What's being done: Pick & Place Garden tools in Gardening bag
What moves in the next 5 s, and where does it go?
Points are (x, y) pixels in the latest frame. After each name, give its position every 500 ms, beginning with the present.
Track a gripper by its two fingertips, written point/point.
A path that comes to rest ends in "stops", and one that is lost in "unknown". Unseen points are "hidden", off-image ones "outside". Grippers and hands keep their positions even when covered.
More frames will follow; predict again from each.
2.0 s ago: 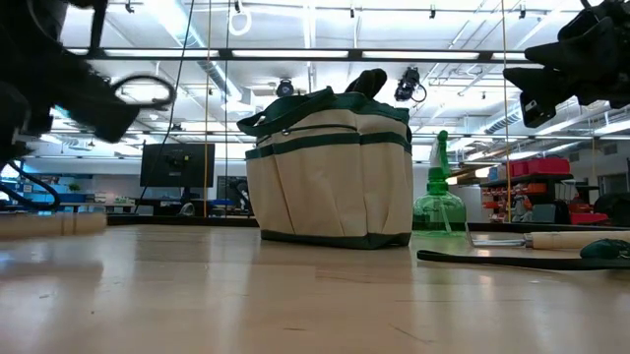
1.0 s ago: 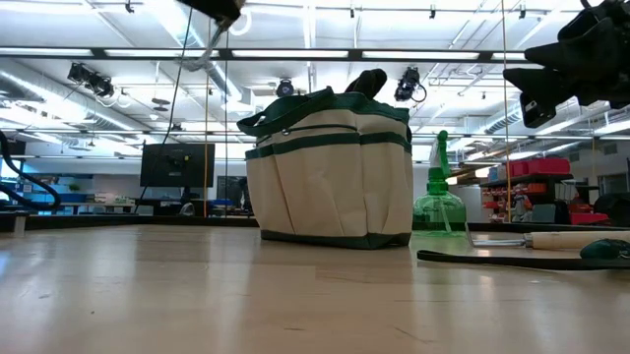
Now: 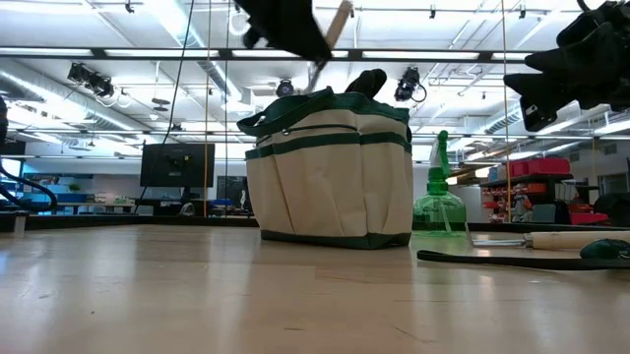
wooden-handled trowel: (321, 60) (332, 86) (337, 91) (337, 93) hidden hidden hidden hidden hidden hidden hidden
robot's left gripper: (323, 60)/(327, 58) (343, 81)/(346, 76) (336, 101)/(338, 97) (338, 97)/(340, 93) (337, 100)/(341, 92) stops
robot's right gripper: (525, 64)/(506, 82) (525, 66)/(506, 83) (524, 66)/(505, 84) (524, 66)/(505, 84) (524, 66)/(505, 83) (524, 66)/(505, 83) (492, 89)/(486, 102) (475, 146)/(479, 152) (468, 155)/(475, 159) (461, 161)/(468, 165) (451, 165)/(458, 170)

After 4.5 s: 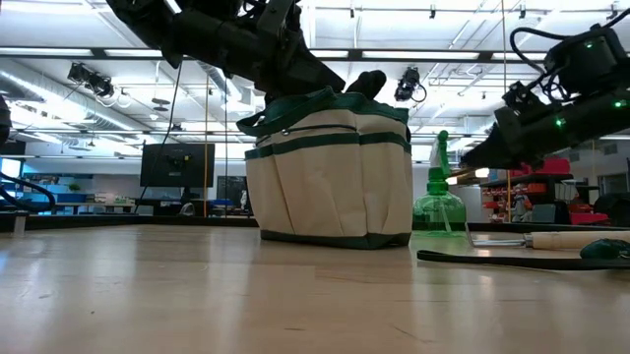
green spray bottle: (439, 192) (439, 192) (437, 192) (424, 191) (412, 192) (410, 192) (408, 192) (408, 192) (408, 192) (406, 191) (406, 179)
robot's right gripper: (461, 161)/(468, 165) (451, 165)/(458, 170) (442, 170)/(448, 174) (422, 185)/(430, 187) (408, 179)/(415, 182) (405, 175)/(415, 178) (399, 169)/(408, 172) (399, 169)/(407, 172) (393, 171)/(401, 174) (377, 190)/(383, 190) (375, 188)/(380, 190)

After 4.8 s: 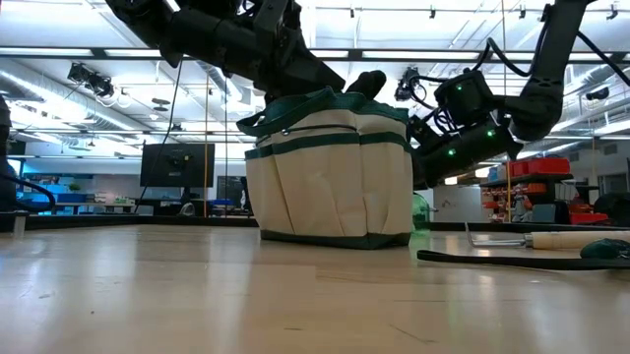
green spray bottle: (405, 191) (407, 160) (409, 130) (393, 77) (360, 52) (328, 47) (315, 55) (310, 70) (306, 82) (301, 101) (297, 115)
robot's left gripper: (339, 95)/(342, 87) (338, 97)/(341, 89) (339, 96)/(342, 88) (341, 81)/(344, 72) (320, 25)/(321, 12) (285, 1)/outside outside outside stops
robot's right gripper: (376, 189)/(381, 190) (374, 175)/(379, 177) (384, 127)/(388, 133) (362, 66)/(366, 74) (337, 51)/(340, 60) (295, 44)/(299, 55) (282, 51)/(286, 62) (274, 75)/(279, 85) (276, 80)/(281, 90) (266, 111)/(272, 118) (262, 119)/(268, 126)

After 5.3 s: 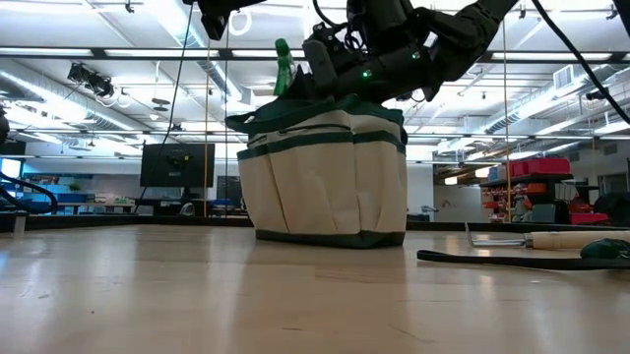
green spray bottle: (296, 116) (294, 117) (290, 119) (280, 125) stops
robot's left gripper: outside outside (266, 3)/outside (265, 5)/outside (265, 6)/outside (265, 6)/outside (264, 6)/outside (265, 6)/outside (263, 10)/outside stops
robot's right gripper: (260, 117)/(269, 127) (261, 120)/(270, 131) (270, 113)/(277, 124) (275, 121)/(282, 131) (310, 98)/(315, 108) (369, 69)/(368, 82) (463, 84)/(455, 99) (526, 104)/(517, 117) (558, 166)/(548, 170) (560, 219)/(552, 219) (558, 245)/(552, 244)

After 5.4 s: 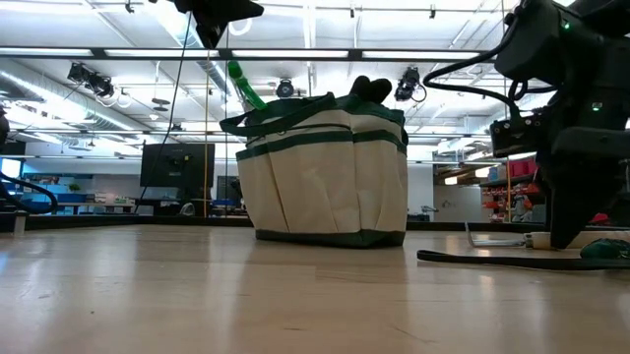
wooden-handled hand rake: (553, 239) (553, 239) (542, 233) (514, 191) (469, 130) (419, 64) (380, 30) (356, 45) (332, 60) (318, 71) (317, 77)
robot's left gripper: (262, 12)/outside (262, 12)/outside (262, 12)/outside (262, 13)/outside (262, 13)/outside (262, 13)/outside (262, 13)/outside (262, 13)/outside (262, 14)/(260, 1) (258, 22)/(256, 9) (259, 24)/(257, 11)
robot's right gripper: (557, 245)/(553, 245) (558, 245)/(557, 245) (540, 237)/(539, 237) (504, 194)/(504, 195) (455, 108)/(455, 112) (409, 36)/(409, 41) (368, 25)/(368, 30) (344, 33)/(343, 38) (314, 55)/(314, 59) (315, 70)/(315, 74) (314, 79)/(314, 83)

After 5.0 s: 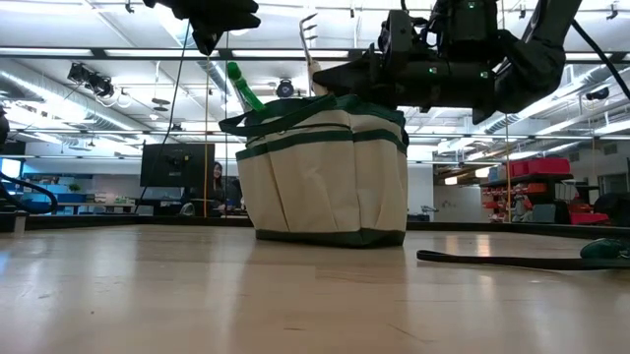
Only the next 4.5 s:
wooden-handled hand rake: (317, 77) (318, 71) (319, 78) (315, 82) (311, 87) (308, 89) hidden hidden hidden hidden
robot's right gripper: (314, 79)/(314, 83) (314, 73)/(315, 77) (315, 78)/(315, 81) (311, 83)/(312, 86) (304, 90)/(305, 94) (304, 89)/(305, 96) (304, 89)/(305, 97) (304, 85)/(306, 99) (317, 44)/(316, 63) (394, 7)/(380, 33)

